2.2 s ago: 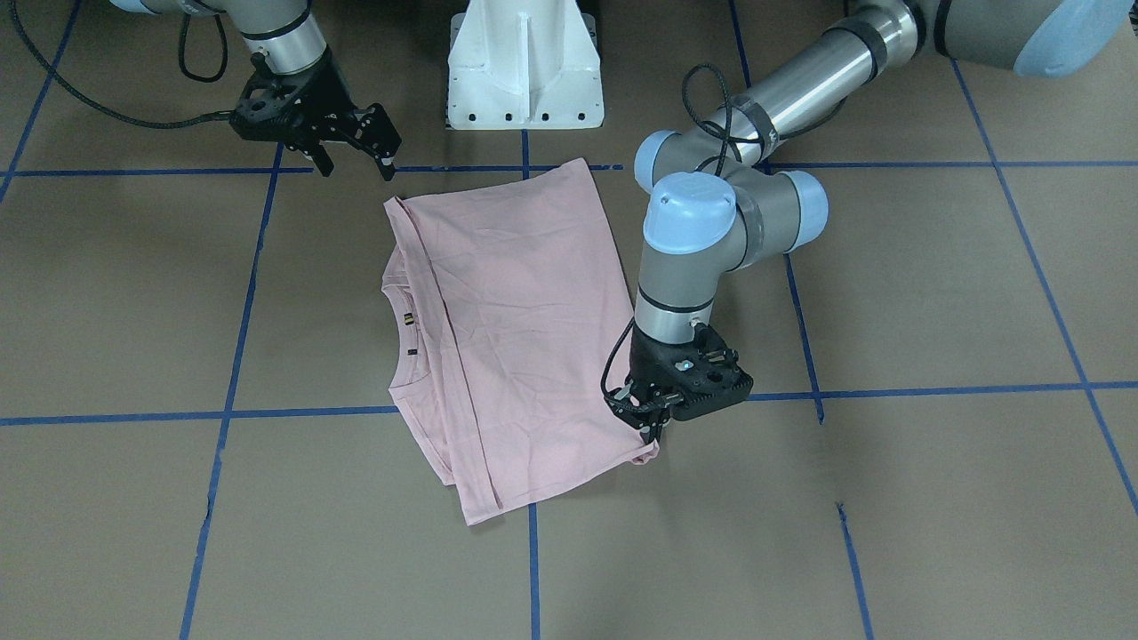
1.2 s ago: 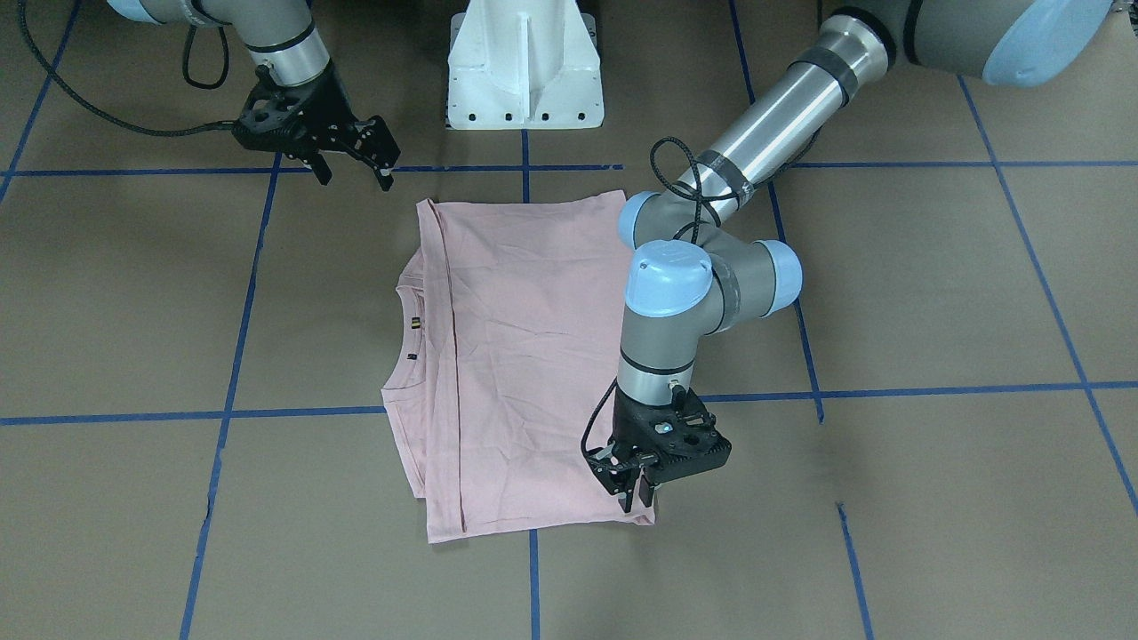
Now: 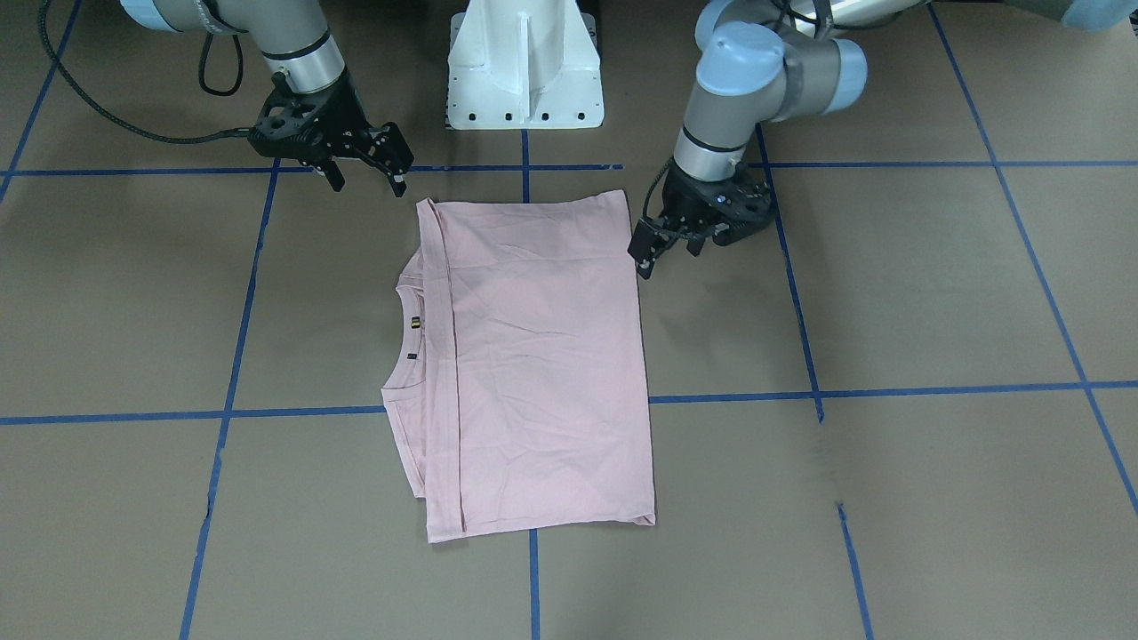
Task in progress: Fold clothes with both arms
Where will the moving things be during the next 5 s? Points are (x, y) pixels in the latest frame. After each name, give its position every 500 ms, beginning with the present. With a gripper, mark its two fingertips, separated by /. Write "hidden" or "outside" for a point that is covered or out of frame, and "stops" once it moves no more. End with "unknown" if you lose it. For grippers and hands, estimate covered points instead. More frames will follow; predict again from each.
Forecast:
robot's left gripper: (691, 259)/(644, 279) (646, 202)/(605, 226) (635, 194)/(597, 216) (633, 196)/(601, 216) (620, 203)/(612, 208) (614, 201)/(613, 202) (609, 191)/(608, 192) stops
robot's right gripper: (401, 197)/(344, 192) (401, 198)/(343, 193) (401, 197)/(343, 193) (400, 198)/(343, 193) (399, 198)/(342, 193) (401, 198)/(343, 193) (427, 211)/(371, 203) (468, 229)/(416, 212) (473, 239)/(423, 219) (471, 240)/(422, 220) (461, 237)/(434, 226)

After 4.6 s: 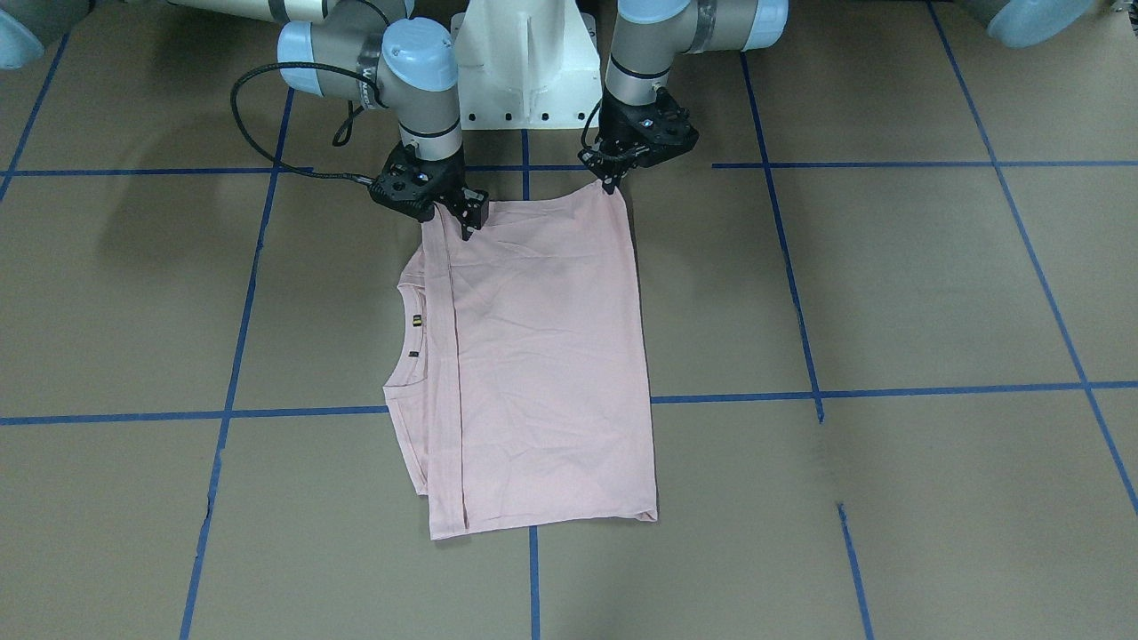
pink t-shirt: (526, 363) (524, 359) (521, 356) (520, 343) (523, 307) (524, 287) (523, 295) (521, 312) (512, 361) (509, 380) (509, 380)
robot's left gripper: (609, 192)/(608, 192) (609, 193)/(609, 193) (610, 194)/(609, 194) (611, 186)/(611, 186) (607, 147)/(606, 147) (604, 115)/(603, 115) (609, 159)/(608, 159) (607, 213)/(606, 213) (625, 335)/(624, 336) (663, 412)/(629, 428) (720, 410)/(664, 431)
robot's right gripper: (470, 239)/(423, 221) (462, 236)/(434, 225) (454, 230)/(451, 229) (459, 218)/(457, 218) (468, 179)/(465, 178) (467, 154)/(465, 154) (457, 193)/(455, 193) (450, 266)/(448, 265) (451, 401)/(448, 400) (462, 487)/(422, 470) (427, 517)/(362, 494)

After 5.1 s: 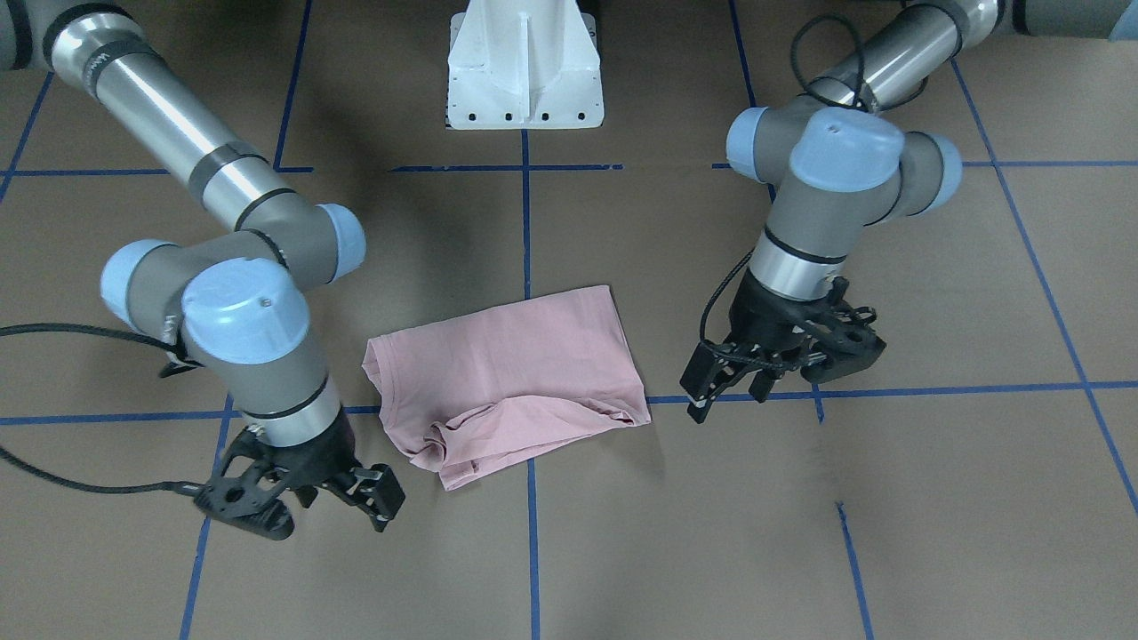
robot's left gripper: (752, 402)/(695, 420) (932, 368)/(862, 370) outside/(1073, 327) outside outside outside outside stops
robot's right gripper: (387, 527)/(319, 506) (134, 499)/(43, 496) outside outside outside outside outside outside outside stops

